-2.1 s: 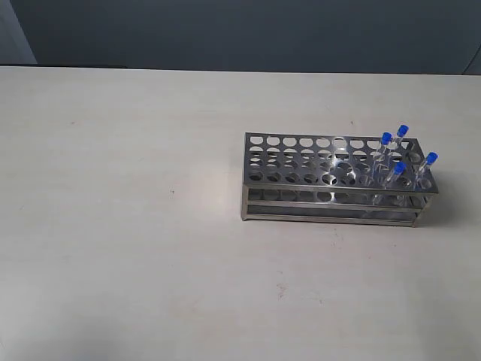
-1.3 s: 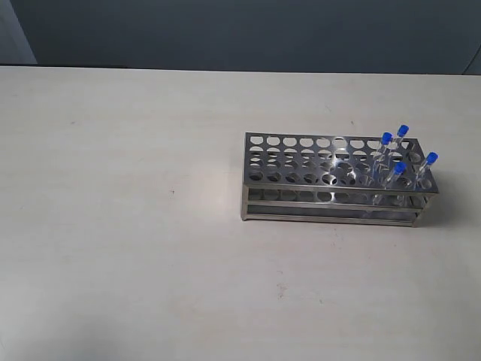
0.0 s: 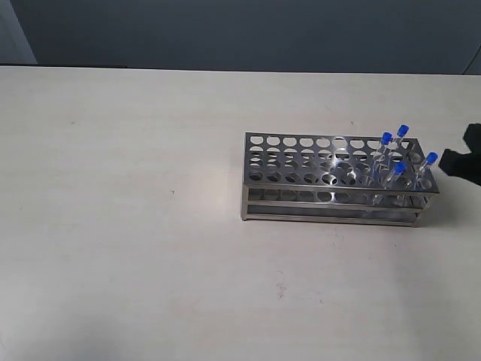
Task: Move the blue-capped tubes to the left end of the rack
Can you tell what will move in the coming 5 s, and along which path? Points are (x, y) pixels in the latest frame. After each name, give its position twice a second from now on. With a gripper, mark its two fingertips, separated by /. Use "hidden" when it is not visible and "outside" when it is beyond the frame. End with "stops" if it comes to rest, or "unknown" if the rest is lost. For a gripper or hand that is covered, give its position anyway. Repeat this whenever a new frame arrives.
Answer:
blue-capped tube: (417, 180) (417, 180) (417, 180) (416, 180) (416, 179) (394, 166) (339, 139) (284, 111) (274, 118) (264, 125) (257, 133)
blue-capped tube: (391, 153) (391, 153) (391, 153) (391, 153) (391, 152) (389, 151) (386, 150) (383, 148) stops
robot's right gripper: (474, 127)/(474, 127) (424, 153)/(457, 148) (416, 146)/(446, 143) (417, 156)/(433, 155) (420, 156)/(430, 155) (435, 115)/(446, 114) (409, 34)/(421, 31) (281, 81)/(290, 76) (260, 79)/(267, 74) (258, 99)/(265, 94) (246, 119)/(253, 113)

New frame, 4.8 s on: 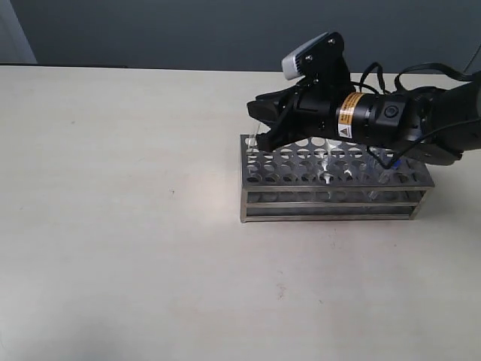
blue-capped tube: (258, 129) (255, 140) (252, 150) (249, 153) stops
blue-capped tube: (381, 184) (381, 184) (381, 184) (381, 184) (381, 184) (381, 184) (381, 184) (380, 181) (410, 123) (343, 87) (287, 110)
robot's right gripper: (249, 111)/(256, 105) (243, 123)/(256, 112) (248, 102)/(263, 89) (346, 53)/(369, 44) (390, 132)/(427, 122) (374, 165)/(406, 155) (369, 168)/(399, 159) (381, 160)/(391, 157) (414, 102)/(426, 99) (347, 42)/(357, 38) (255, 90)/(262, 84)

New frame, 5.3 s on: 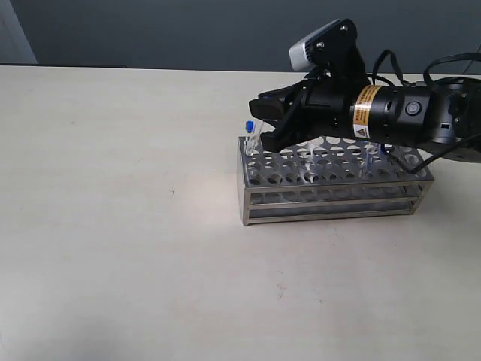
blue-capped tube: (259, 131) (257, 143) (254, 154) (253, 162) stops
robot's right gripper: (253, 107)/(260, 102) (251, 123)/(261, 115) (260, 112)/(278, 98) (368, 65)/(395, 55) (387, 86)/(410, 85) (368, 110)/(389, 109) (363, 105)/(383, 102) (369, 110)/(390, 105) (381, 108)/(381, 108) (371, 101)/(399, 95) (376, 105)/(381, 104)

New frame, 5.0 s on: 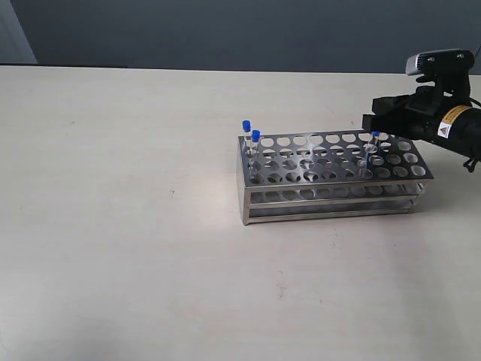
blue-capped tube: (382, 141) (390, 120) (365, 109) (340, 98) (301, 109) (261, 131) (260, 141) (261, 141) (261, 144) (257, 154) (253, 173)
robot's right gripper: (376, 105)/(381, 104) (382, 87)/(386, 87) (390, 67)/(396, 65) (361, 38)/(366, 36) (279, 66)/(284, 63) (243, 91)/(247, 88) (242, 105)/(246, 101) (246, 107)/(250, 103) (246, 108)/(250, 104) (243, 114)/(246, 111) (238, 119)/(252, 105)

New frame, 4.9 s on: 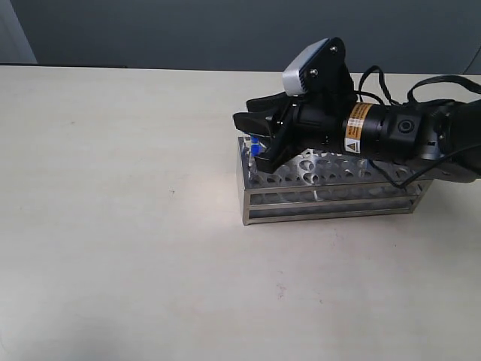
blue-capped tube: (247, 153) (247, 153) (247, 153) (247, 153) (249, 153) (258, 153) stops
blue-capped tube: (253, 162) (253, 162) (253, 162) (253, 162) (255, 162) (263, 162) stops
blue-capped tube: (253, 172) (254, 178) (255, 178) (255, 176) (257, 176) (265, 177) stops
blue-capped tube: (370, 153) (370, 153) (370, 153) (370, 153) (374, 144) (382, 112) (318, 129) (285, 145) (276, 152) (271, 167) (267, 185)
steel test tube rack: (332, 175) (332, 175) (332, 175) (332, 175) (334, 175) (342, 176) stops
robot's right gripper: (236, 121)/(250, 107) (370, 87)/(390, 80) (362, 118)/(391, 107) (350, 135)/(375, 125) (368, 120)/(376, 117) (383, 70)/(392, 66) (307, 89)/(314, 84) (267, 116)/(274, 111) (265, 130)/(271, 125) (258, 134)/(264, 129) (252, 148)/(266, 131)

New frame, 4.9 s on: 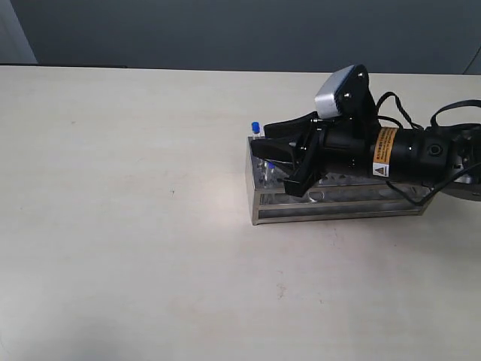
robot's right gripper: (253, 148)/(266, 132) (258, 117)/(272, 104) (351, 15)/(352, 15) outside outside outside outside outside outside stops

